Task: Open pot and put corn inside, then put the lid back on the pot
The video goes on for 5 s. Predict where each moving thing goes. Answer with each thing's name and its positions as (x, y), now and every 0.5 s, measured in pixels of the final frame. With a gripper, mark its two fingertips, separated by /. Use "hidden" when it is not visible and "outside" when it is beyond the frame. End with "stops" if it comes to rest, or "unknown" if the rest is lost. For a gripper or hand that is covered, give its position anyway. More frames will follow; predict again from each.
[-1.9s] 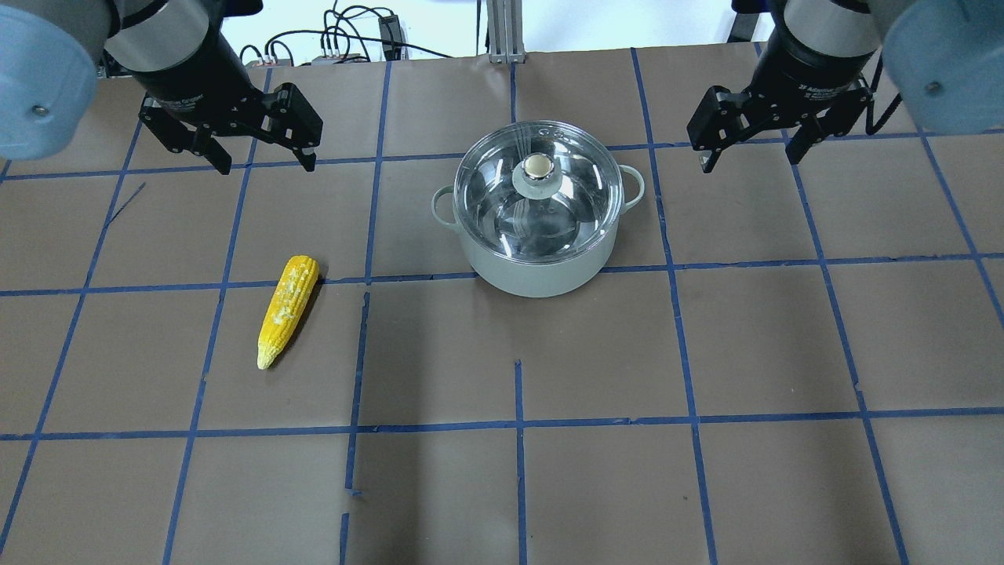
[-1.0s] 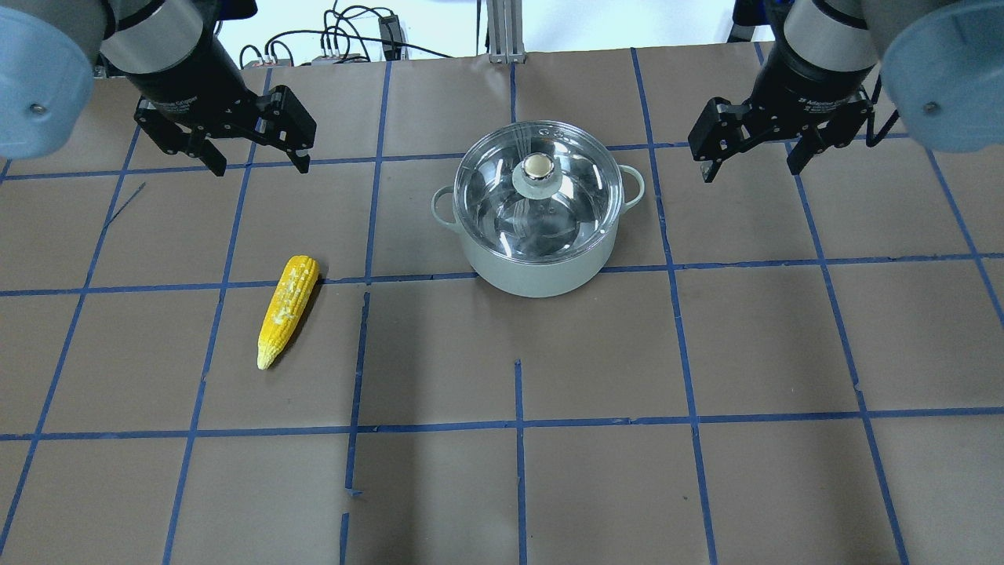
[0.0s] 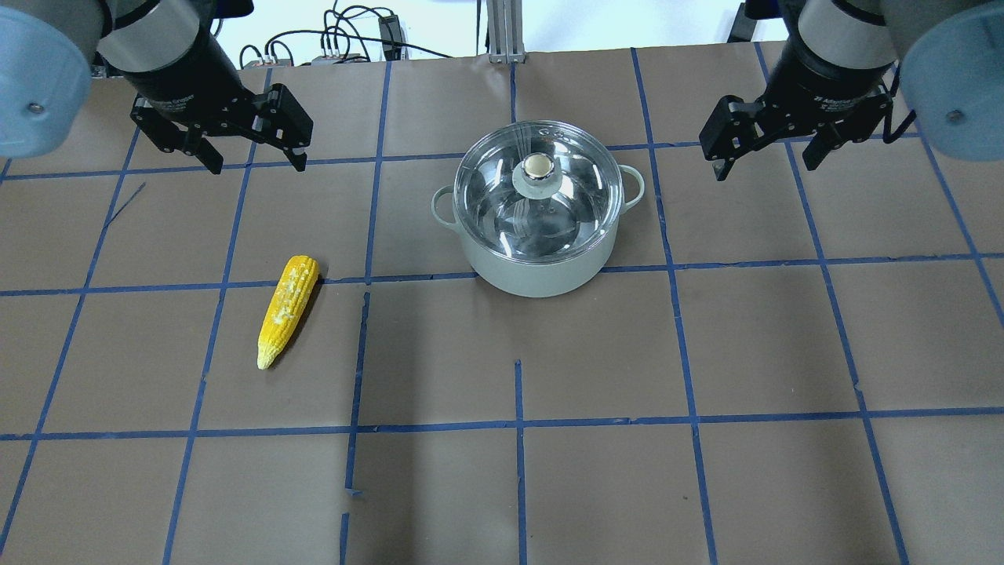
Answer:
robot's left gripper: (223, 167)/(300, 164) (222, 166)/(298, 163) (221, 166)/(298, 163) (218, 166)/(294, 162) (216, 167)/(292, 164) (210, 169)/(285, 166) (200, 169)/(275, 166) (192, 170)/(267, 166) stops
robot's right gripper: (719, 174)/(802, 166) (723, 171)/(807, 161) (682, 181)/(762, 171) (591, 189)/(660, 177) (546, 187)/(610, 177) (519, 185)/(581, 175) (511, 174)/(572, 164) (508, 174)/(569, 164) (506, 179)/(566, 168) (517, 182)/(558, 174) (521, 178)/(553, 172)

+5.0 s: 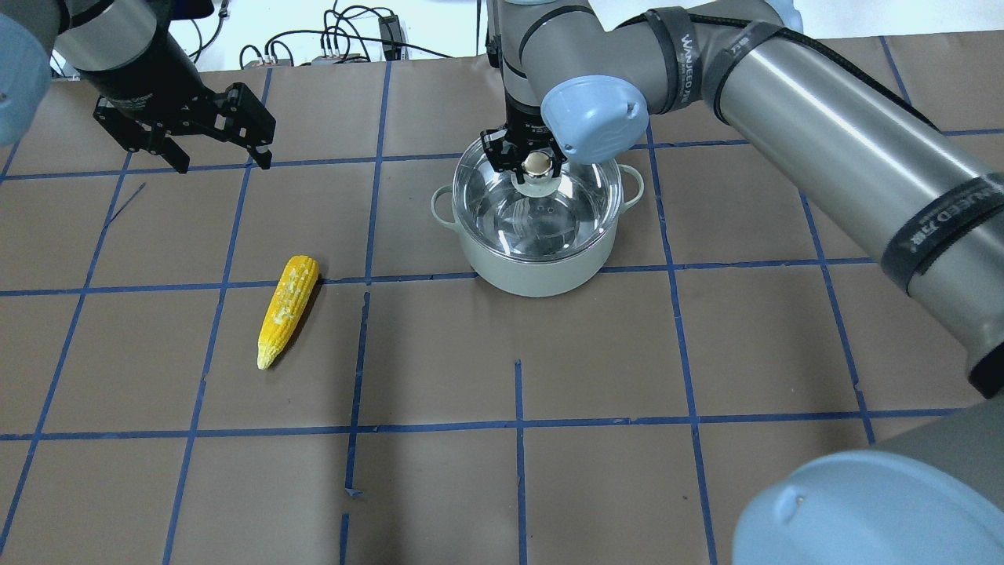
glass pot lid: (537, 188) (583, 165) (629, 141) (711, 140) (770, 136) (781, 126) (776, 128) (761, 139) (745, 149) (734, 171) (725, 192)
robot's left gripper: (190, 166)/(265, 162) (185, 162)/(261, 160) (144, 164)/(214, 171) (147, 177)/(208, 190) (184, 196)/(237, 211) (220, 245)/(273, 254) (242, 289)/(296, 291) (249, 296)/(302, 298) (251, 294)/(303, 296) (259, 292)/(307, 294) (272, 293)/(302, 294)
robot's right gripper: (521, 179)/(553, 173) (544, 157)/(578, 151) (640, 115)/(678, 111) (713, 120)/(755, 118) (756, 114)/(801, 114) (763, 101)/(810, 101) (759, 101)/(806, 101) (748, 106)/(795, 106) (721, 137)/(767, 135) (708, 168)/(753, 167) (709, 170)/(754, 170)

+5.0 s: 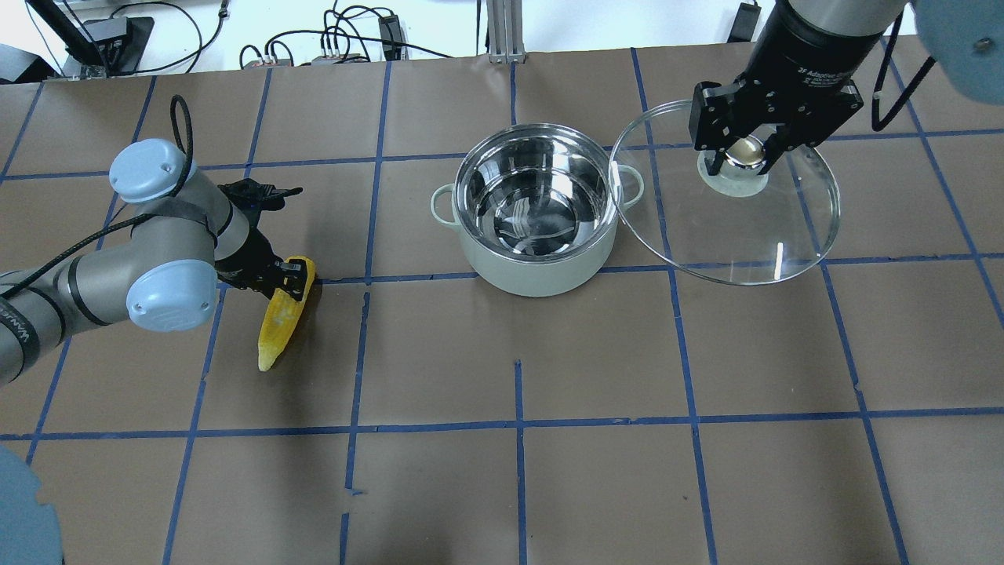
glass pot lid: (725, 191) (726, 196) (726, 201) (727, 205) (730, 208) (737, 212) (751, 216) (765, 221) (753, 214) (740, 212) (686, 203)
yellow corn cob: (284, 312) (257, 269) (241, 227) (271, 198) (382, 191) (467, 188) (497, 192) (527, 196) (525, 203) stops
robot's left gripper: (269, 292)/(303, 293) (268, 271)/(282, 272) (231, 197)/(245, 196) (295, 164)/(310, 161) (415, 159)/(426, 155) (471, 163)/(482, 160) (509, 165)/(519, 160) (514, 171)/(538, 161) (488, 173)/(546, 151) (416, 154)/(476, 149) (270, 146)/(331, 141)
robot's right gripper: (709, 170)/(754, 170) (709, 174)/(754, 173) (711, 182)/(755, 180) (713, 188)/(757, 186) (713, 190)/(757, 188) (736, 196)/(781, 190) (747, 205)/(793, 199) (747, 206)/(792, 200) (735, 199)/(780, 194) (718, 196)/(762, 192) (675, 190)/(715, 186)

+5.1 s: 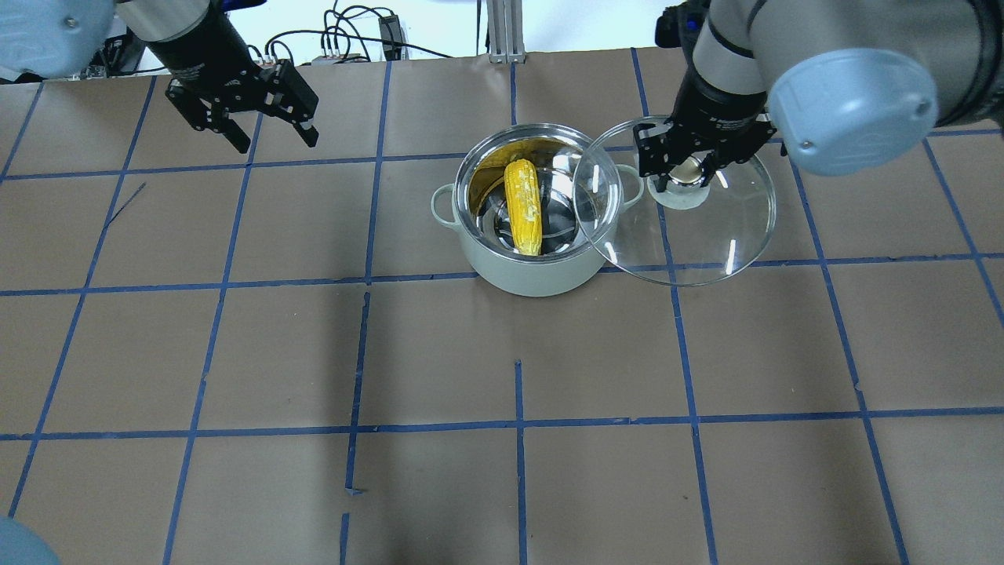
glass pot lid: (675, 201) (631, 193) (587, 184) (554, 180) (540, 179) (533, 181) (533, 185) stops
robot's left gripper: (250, 147)/(313, 141) (198, 145)/(270, 140) (159, 159)/(236, 161) (176, 172)/(250, 173) (182, 171)/(256, 171) (185, 176)/(259, 172) (187, 173)/(261, 169) (192, 174)/(265, 168) (192, 173)/(265, 165) stops
robot's right gripper: (658, 187)/(697, 182) (581, 171)/(618, 167) (557, 165)/(593, 162) (541, 165)/(576, 163) (523, 164)/(557, 162) (517, 166)/(551, 165) (517, 171)/(551, 169) stops

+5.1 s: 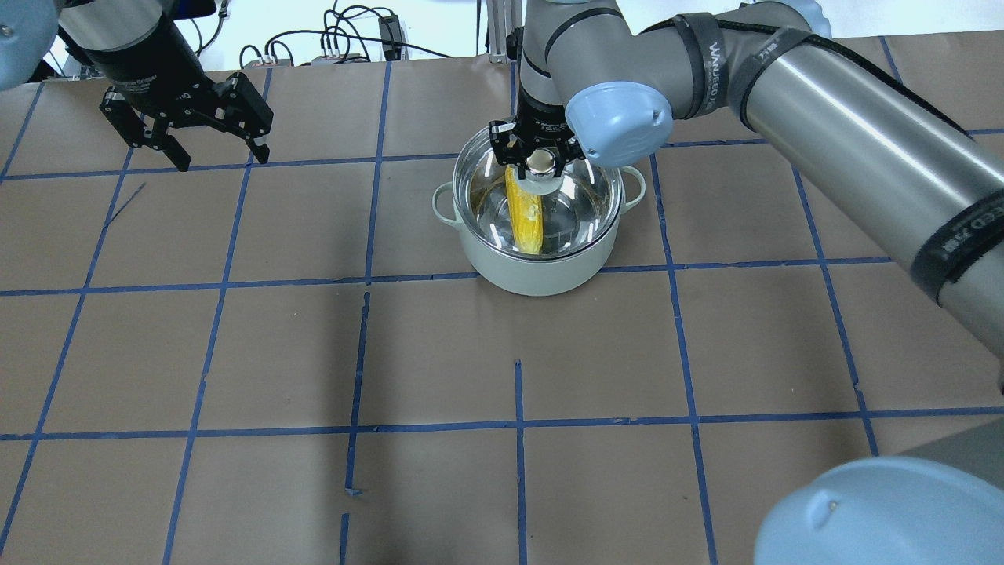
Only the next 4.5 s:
robot's left gripper: (189, 165)/(262, 158) (187, 164)/(260, 157) (185, 163)/(259, 156) (184, 160)/(258, 153) (184, 160)/(258, 153) (185, 160)/(259, 153) (226, 156)/(302, 154) (251, 173)/(326, 172) (241, 182)/(314, 180) (232, 181)/(306, 177)
robot's right gripper: (522, 174)/(555, 173) (516, 173)/(562, 171) (506, 163)/(568, 161) (538, 122)/(604, 119) (648, 90)/(719, 80) (688, 99)/(762, 89) (688, 135)/(762, 125) (691, 150)/(767, 140) (698, 156)/(775, 147) (704, 156)/(783, 149)

